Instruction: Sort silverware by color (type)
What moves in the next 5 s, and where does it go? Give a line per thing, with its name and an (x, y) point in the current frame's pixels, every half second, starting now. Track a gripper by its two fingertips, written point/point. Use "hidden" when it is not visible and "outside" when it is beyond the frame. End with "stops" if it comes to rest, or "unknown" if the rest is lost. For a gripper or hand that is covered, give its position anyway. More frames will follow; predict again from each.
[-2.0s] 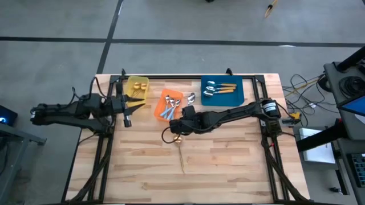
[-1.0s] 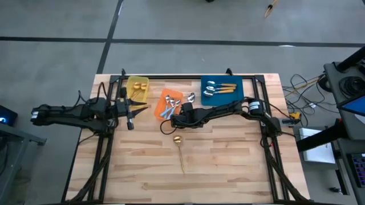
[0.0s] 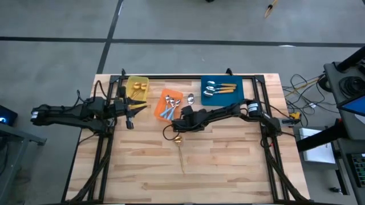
silver spoon with wooden handle: (190, 110) (190, 110) (190, 110) (190, 110) (190, 110) (191, 113) (193, 118) (196, 132) (197, 135) stops
robot's right gripper: (188, 115)/(188, 115) (190, 117)/(190, 117) (187, 116)/(190, 115) (184, 116)/(190, 114) (185, 116)/(191, 115) (189, 117)/(191, 117) (195, 127)/(196, 127) (200, 143)/(204, 140) (196, 138)/(201, 135) (194, 138)/(197, 136) (195, 136)/(196, 136)

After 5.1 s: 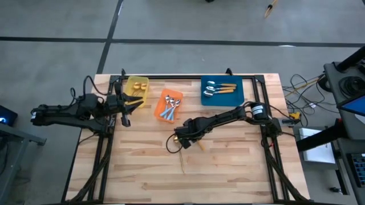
silver spoon with wooden handle: (195, 136) (194, 130) (197, 122) (202, 106) (208, 85) (214, 82) (217, 84) (220, 87) (221, 89) (221, 91) (221, 95)
robot's left gripper: (143, 98)/(144, 101) (144, 100)/(144, 102) (144, 100)/(144, 102) (142, 95)/(142, 98) (135, 82)/(136, 84) (135, 82)/(136, 84) (134, 81)/(135, 83) stops
robot's right gripper: (195, 136)/(196, 136) (195, 131)/(195, 130) (197, 127)/(197, 126) (202, 108)/(202, 107) (209, 87)/(209, 86) (213, 82)/(213, 81) (218, 86)/(218, 85) (219, 87)/(219, 87) (221, 90)/(221, 90) (220, 92)/(220, 91) (221, 96)/(221, 95)

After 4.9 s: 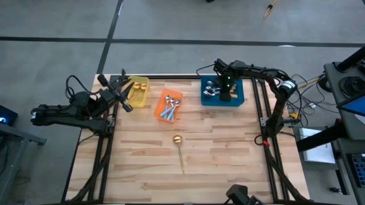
robot's right gripper: (221, 95)/(221, 94) (220, 98)/(220, 97) (219, 99)/(219, 98) (218, 99)/(218, 98) (218, 99)/(218, 97) (213, 88)/(213, 87) (212, 87)/(212, 87) (211, 89)/(211, 89) (210, 88)/(210, 88) (207, 87)/(207, 87) (208, 86)/(208, 86)

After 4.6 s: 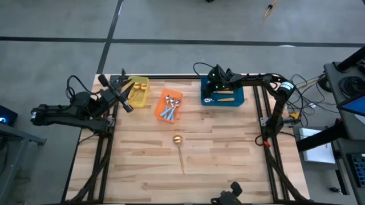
robot's right gripper: (207, 87)/(207, 87) (208, 86)/(208, 86) (207, 86)/(207, 86) (210, 88)/(210, 88) (208, 89)/(208, 89) (206, 85)/(206, 85) (218, 89)/(218, 89) (220, 89)/(220, 89) (217, 83)/(217, 83) (212, 84)/(212, 84) (211, 83)/(211, 83)

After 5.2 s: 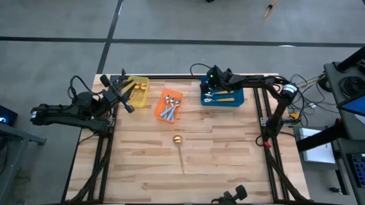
robot's left gripper: (135, 80)/(136, 83) (136, 82)/(138, 84) (140, 86)/(142, 88) (148, 97)/(149, 99) (151, 111)/(151, 114) (153, 128)/(153, 130) (154, 135)/(154, 138) (154, 137)/(154, 140) stops
robot's right gripper: (210, 81)/(210, 81) (200, 86)/(200, 86) (193, 91)/(193, 91) (182, 101)/(182, 101) (178, 119)/(178, 119) (181, 134)/(181, 134) (184, 141)/(184, 141) (177, 148)/(182, 144) (176, 149)/(180, 145) (178, 147)/(180, 145) (180, 146)/(180, 146)

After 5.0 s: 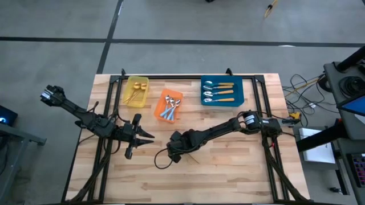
robot's left gripper: (154, 138)/(154, 141) (154, 138)/(154, 141) (154, 138)/(154, 140) (157, 139)/(156, 141) (163, 141)/(162, 144) (164, 141)/(164, 144) (173, 145)/(172, 148) (176, 140)/(176, 147) (182, 142)/(183, 151) (185, 140)/(186, 149) (187, 140)/(187, 149)
robot's right gripper: (180, 146)/(180, 146) (180, 151)/(180, 151) (179, 153)/(179, 153) (177, 153)/(177, 153) (182, 154)/(182, 154) (183, 153)/(183, 153) (188, 152)/(188, 152) (189, 151)/(189, 151) (188, 147)/(188, 147) stops

